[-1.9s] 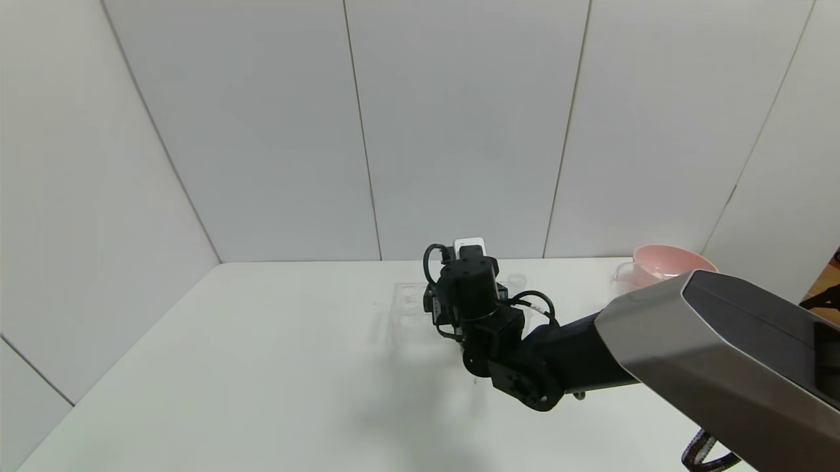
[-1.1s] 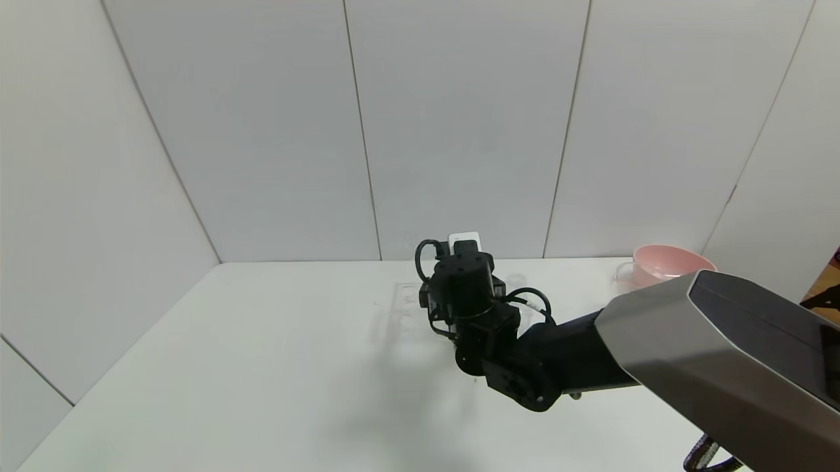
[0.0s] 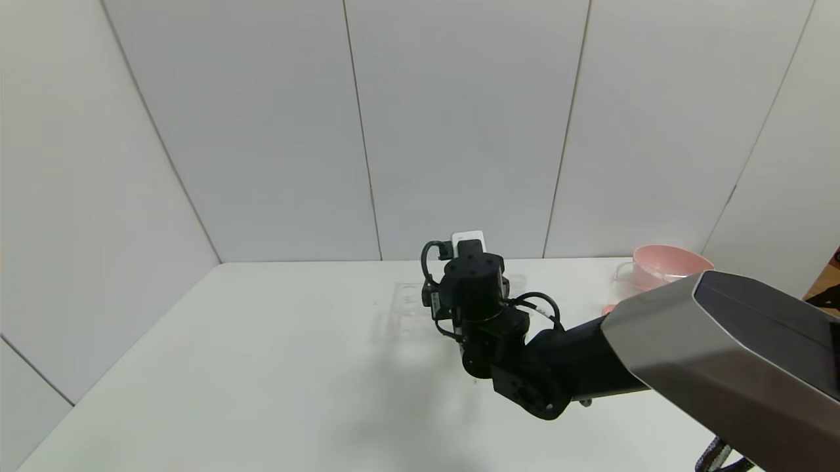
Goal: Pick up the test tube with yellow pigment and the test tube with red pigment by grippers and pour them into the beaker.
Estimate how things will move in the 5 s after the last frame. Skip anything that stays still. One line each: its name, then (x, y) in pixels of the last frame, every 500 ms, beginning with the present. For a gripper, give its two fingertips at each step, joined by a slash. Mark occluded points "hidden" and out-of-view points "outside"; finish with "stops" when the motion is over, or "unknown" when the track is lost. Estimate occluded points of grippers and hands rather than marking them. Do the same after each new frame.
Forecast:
test tube with yellow pigment: hidden hidden hidden hidden hidden hidden hidden hidden hidden (568, 270) (639, 259)
robot's right gripper: (434, 277)/(489, 271) (438, 282)/(491, 277) (440, 286)/(492, 281) (448, 285)/(483, 282) (461, 280)/(477, 279) (461, 280)/(477, 279) (463, 252)/(481, 251) (470, 227)/(489, 227) (487, 242)/(507, 239) (543, 245)/(561, 240) (626, 243)/(638, 238)

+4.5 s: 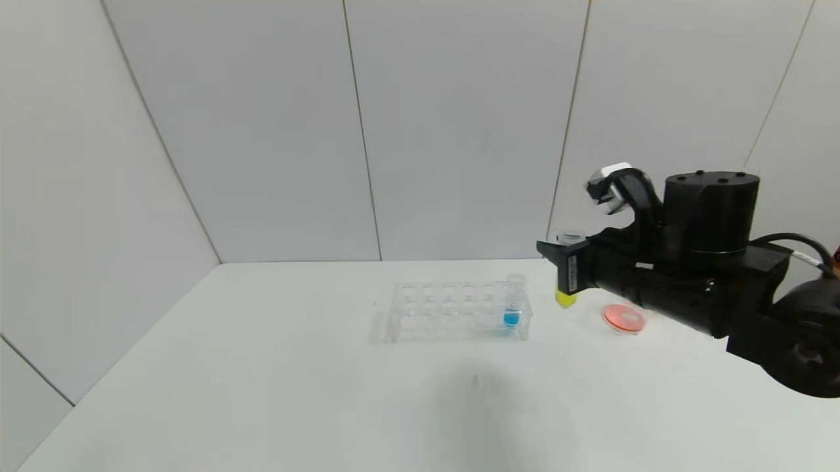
test tube with yellow pigment: (568, 270) (644, 258) (712, 246) (710, 244) (707, 252) (699, 254) (688, 250) (686, 250) (692, 247) (691, 245) (699, 245)
robot's right gripper: (548, 244)/(566, 239) (632, 243)/(644, 237) (682, 225)/(692, 219) (678, 224)/(686, 217) (677, 247)/(682, 237) (668, 255)/(672, 243) (655, 250)/(658, 237) (654, 253)/(656, 239) (663, 251)/(665, 237) (661, 249)/(663, 234) (671, 247)/(673, 233)

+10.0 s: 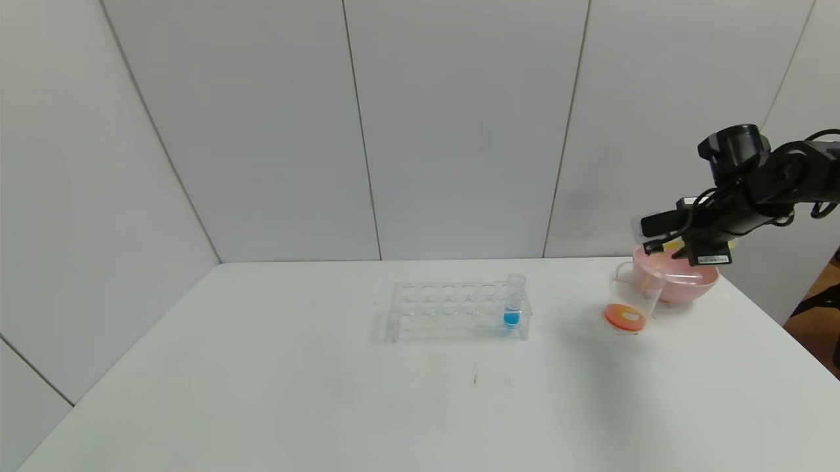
test tube with yellow pigment: (698, 241) (698, 241) (701, 244) (706, 245) (686, 235) (675, 228) (684, 200) (719, 149) (711, 195) (704, 229) (697, 239)
robot's right gripper: (677, 255)/(674, 239) (677, 254)/(673, 237) (682, 260)/(676, 243) (685, 260)/(679, 243) (679, 256)/(673, 240) (636, 237)/(638, 221) (646, 192)/(655, 184) (707, 114)/(722, 113) (707, 154)/(724, 154) (687, 211)/(703, 212) (676, 228)/(690, 229)

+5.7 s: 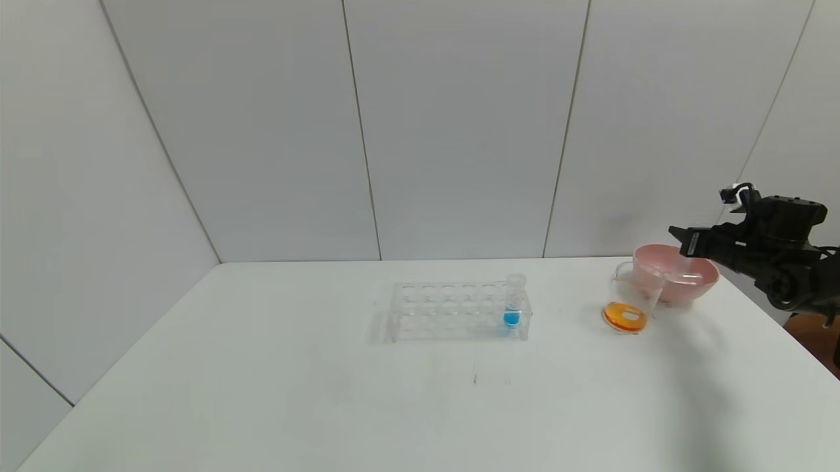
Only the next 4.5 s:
test tube with yellow pigment: (686, 254) (680, 261) (673, 267) (668, 273) stops
robot's right gripper: (672, 229)/(691, 230) (665, 225)/(700, 226) (657, 219)/(698, 220) (653, 199)/(702, 198) (745, 152)/(812, 150) outside outside stops

